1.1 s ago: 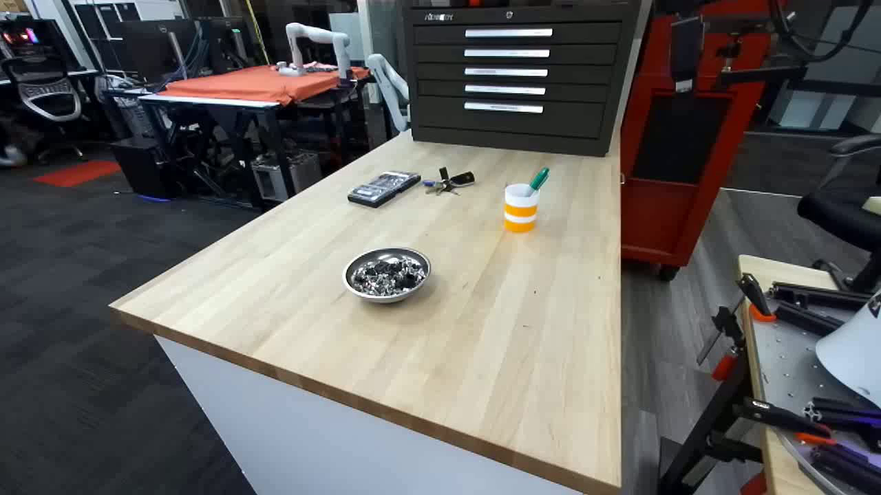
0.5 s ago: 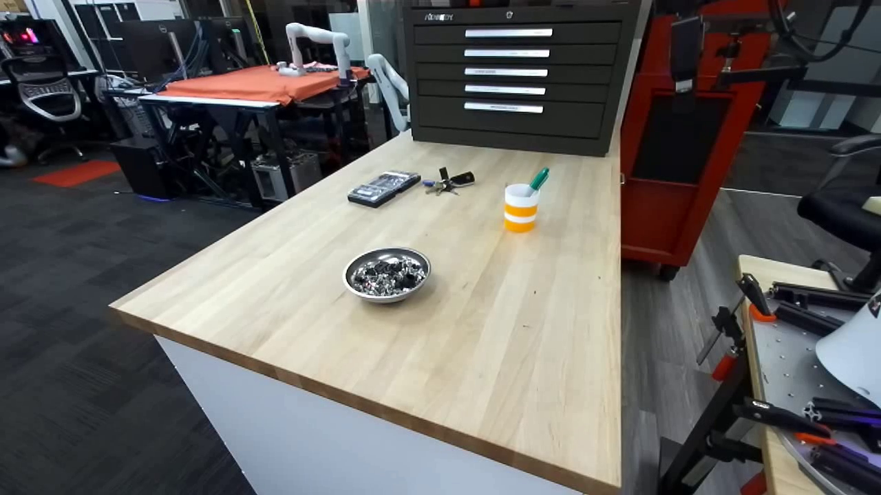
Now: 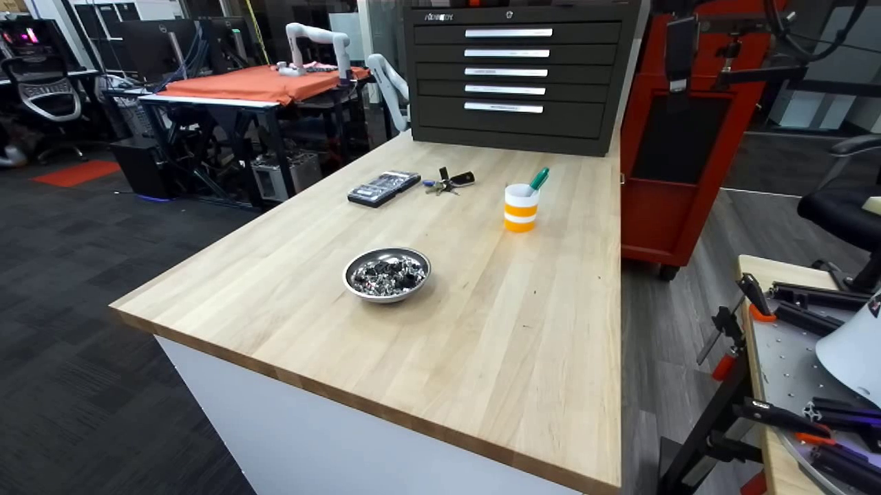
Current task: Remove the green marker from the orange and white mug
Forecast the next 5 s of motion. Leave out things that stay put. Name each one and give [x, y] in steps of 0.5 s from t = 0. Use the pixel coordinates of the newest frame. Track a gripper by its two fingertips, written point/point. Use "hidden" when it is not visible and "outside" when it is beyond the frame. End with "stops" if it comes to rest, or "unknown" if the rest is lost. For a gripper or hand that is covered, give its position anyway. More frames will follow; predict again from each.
black robot gripper: [677, 91]/[670, 80] [640, 99]/[638, 87] [612, 115]/[613, 102] [598, 125]/[600, 112] [591, 132]/[592, 118] [586, 137]/[589, 123] [579, 147]/[579, 132] [572, 158]/[566, 141] [565, 165]/[555, 149] [562, 174]/[544, 159] [556, 181]/[536, 166]

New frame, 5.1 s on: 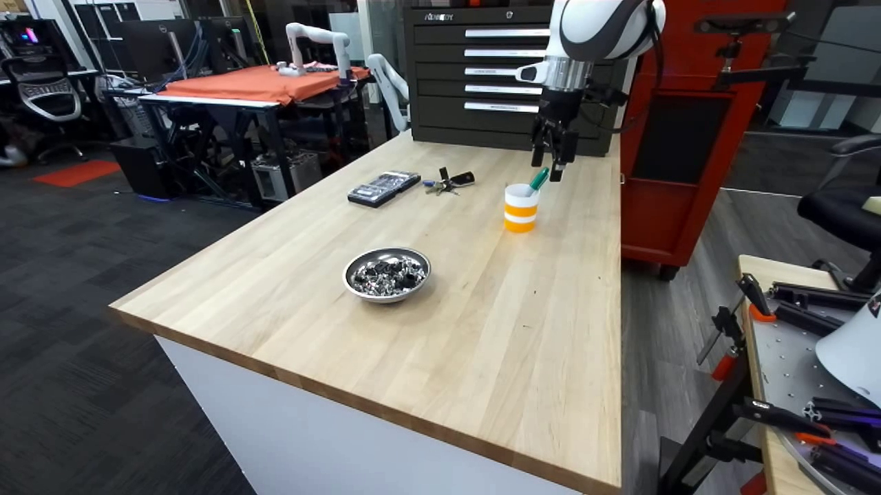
green marker: [529, 197] [528, 196] [526, 194] [523, 192] [524, 182] [528, 166] [528, 154] [519, 151] [508, 172] [502, 199] [496, 226]
black robot gripper: [555, 182]/[535, 166] [547, 187]/[533, 176] [542, 184]/[538, 177] [541, 182]/[537, 176] [541, 173]/[537, 166] [546, 157]/[542, 150] [547, 144]/[544, 138] [538, 140]/[537, 135] [527, 161]/[525, 155] [520, 191]/[519, 184] [514, 221]/[514, 215]

